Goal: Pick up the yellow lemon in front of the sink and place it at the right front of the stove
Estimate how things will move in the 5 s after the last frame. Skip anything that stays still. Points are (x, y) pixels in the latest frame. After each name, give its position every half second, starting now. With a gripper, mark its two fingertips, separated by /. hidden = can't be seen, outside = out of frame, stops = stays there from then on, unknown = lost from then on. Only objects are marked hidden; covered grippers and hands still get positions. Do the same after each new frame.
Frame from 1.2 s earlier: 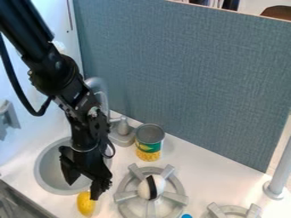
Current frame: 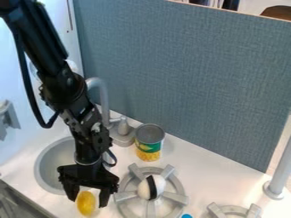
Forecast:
yellow lemon: (86, 203) (85, 204) (83, 205) (100, 184) (148, 158) (200, 175) (226, 204) hidden hidden hidden hidden
black robot gripper: (73, 200)/(102, 206) (69, 206)/(98, 213) (68, 210)/(92, 216) (88, 186)/(106, 199) (138, 156)/(151, 176) (190, 171)/(201, 194) (216, 198)/(225, 216) outside outside outside outside

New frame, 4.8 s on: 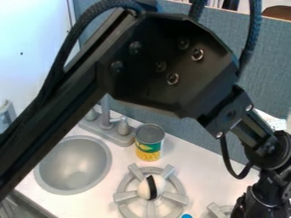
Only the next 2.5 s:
black robot gripper: outside outside outside (204, 191)/(210, 216) (182, 184)/(191, 212) (179, 188)/(189, 215)

